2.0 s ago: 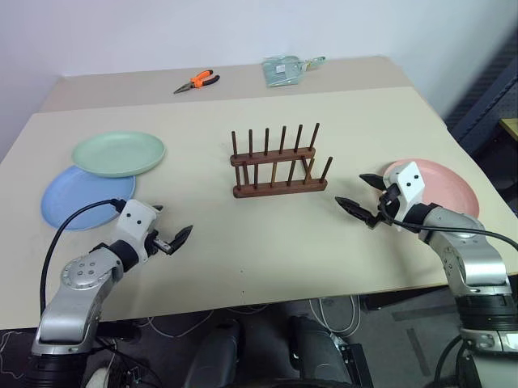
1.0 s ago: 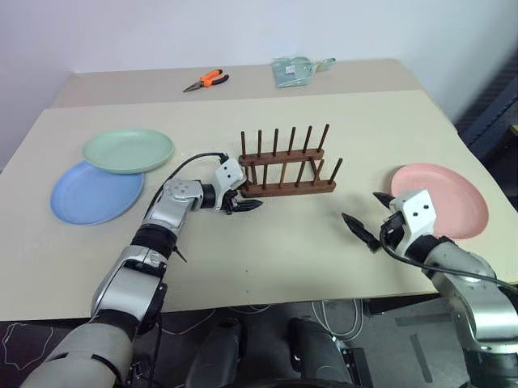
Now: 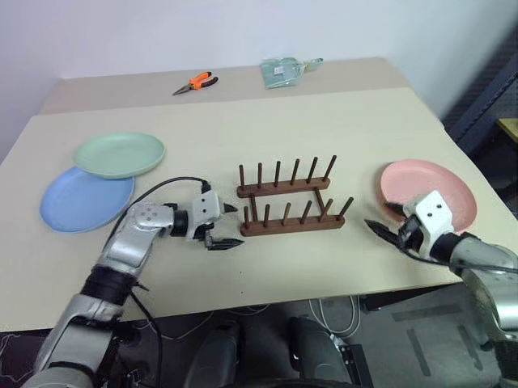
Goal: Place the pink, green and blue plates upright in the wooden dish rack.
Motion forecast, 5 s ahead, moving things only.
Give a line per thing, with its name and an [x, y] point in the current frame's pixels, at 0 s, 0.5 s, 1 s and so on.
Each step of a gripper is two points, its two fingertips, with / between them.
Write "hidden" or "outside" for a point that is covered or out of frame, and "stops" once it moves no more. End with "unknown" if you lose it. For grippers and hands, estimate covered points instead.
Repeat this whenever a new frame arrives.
wooden dish rack: [291, 201] [300, 201] [300, 167] [300, 163] [300, 163] [300, 160] [298, 158] [308, 159] stops
pink plate: [428, 196] [439, 202] [433, 200] [432, 199] [432, 199] [431, 197] [454, 132] [368, 78] [360, 108] [363, 123] [354, 122]
green plate: [119, 154] [132, 150] [128, 154] [125, 154] [125, 154] [123, 155] [120, 156] [129, 150] stops
blue plate: [87, 196] [100, 189] [96, 192] [93, 194] [93, 194] [91, 195] [88, 196] [96, 190] stops
left gripper: [238, 209]/[244, 242] [261, 238]/[264, 249] [253, 193]/[259, 199] [248, 196]/[254, 202] [264, 204]/[268, 211] [252, 194]/[257, 200] [259, 202]/[265, 209] [269, 200]/[274, 209] [271, 206]/[277, 214] [264, 197]/[282, 226] [264, 197]/[282, 226]
right gripper: [364, 220]/[384, 203] [327, 237]/[333, 234] [327, 195]/[333, 192] [339, 213]/[366, 188] [395, 213]/[411, 199] [403, 210]/[409, 205] [426, 143]/[431, 137] [371, 74]/[377, 74] [365, 97]/[371, 97] [373, 84]/[379, 83] [349, 118]/[355, 116]

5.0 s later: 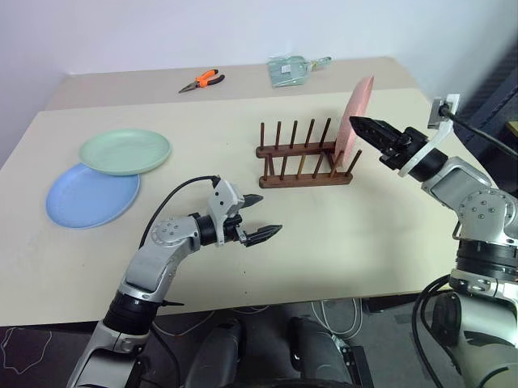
pink plate: [354, 122] [354, 122] [351, 121] [358, 112] [370, 97] [368, 50] [363, 88] [359, 120] [359, 124] [359, 128] [357, 129]
green plate: [125, 152] [124, 152] [122, 153] [121, 153] [121, 153] [120, 154] [121, 154] [121, 154] [123, 151] [126, 149] [139, 139]
left gripper: [264, 197]/[282, 226] [263, 198]/[282, 226] [263, 199]/[282, 227] [263, 200]/[282, 228] [263, 202]/[282, 229] [261, 204]/[280, 232] [261, 205]/[279, 234] [261, 205]/[279, 234] [198, 179]/[210, 205] [134, 152]/[141, 176] [129, 150]/[130, 156]
right gripper: [349, 118]/[355, 116] [345, 127]/[368, 125] [322, 124]/[355, 115] [328, 117]/[354, 109] [354, 103]/[364, 99] [365, 61]/[372, 61] [362, 100]/[368, 100] [361, 114]/[379, 112] [320, 136]/[339, 114] [279, 158]/[299, 117] [260, 171]/[281, 124]

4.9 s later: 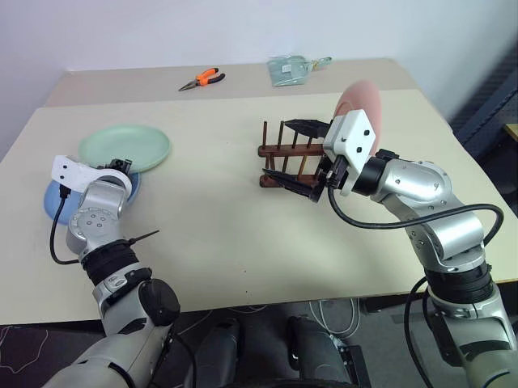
green plate: [125, 149] [196, 98] [257, 113] [248, 111] [298, 52] [311, 83] [314, 120] [312, 132] [320, 134] stops
blue plate: [92, 189] [93, 189] [87, 192] [87, 192] [86, 194] [86, 194] [86, 194] [86, 194] [93, 189] [111, 183] [156, 150]
left gripper: [120, 160]/[120, 167] [164, 111]/[168, 116] [213, 103]/[215, 109] [206, 92]/[201, 95] [184, 141]/[201, 150] [230, 186]/[245, 199] [244, 197]/[258, 212] [200, 166]/[229, 176] [82, 192]/[87, 211] [71, 199]/[72, 209] [90, 152]/[100, 151]
right gripper: [262, 169]/[283, 122] [253, 178]/[272, 130] [259, 169]/[257, 145] [253, 159]/[250, 149] [290, 93]/[303, 88] [302, 99]/[313, 99] [303, 115]/[313, 115] [301, 90]/[337, 70] [247, 143]/[273, 94] [236, 163]/[258, 111] [236, 159]/[250, 122]

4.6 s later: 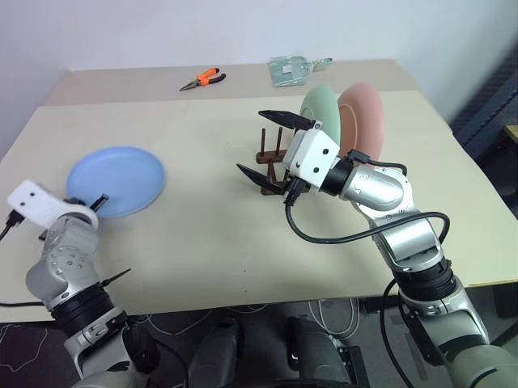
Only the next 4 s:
pink plate: [359, 131] [356, 130] [352, 130] [355, 130] [349, 129] stops
green plate: [319, 133] [316, 133] [312, 133] [316, 133] [308, 132] stops
blue plate: [115, 181] [167, 142] [219, 102] [253, 44] [274, 79] [270, 106] [272, 134] stops
left gripper: [74, 199]/[76, 205] [94, 141]/[105, 137] [114, 82]/[135, 69] [73, 123]/[113, 119] [198, 183]/[221, 195] [213, 190]/[233, 205] [214, 191]/[236, 205] [201, 188]/[223, 201] [182, 184]/[205, 195]
right gripper: [236, 164]/[258, 112] [236, 158]/[248, 125] [236, 152]/[237, 137] [232, 95]/[242, 90] [265, 82]/[274, 82] [264, 102]/[272, 103] [269, 99]/[291, 90] [319, 124]/[348, 104] [379, 183]/[405, 168]

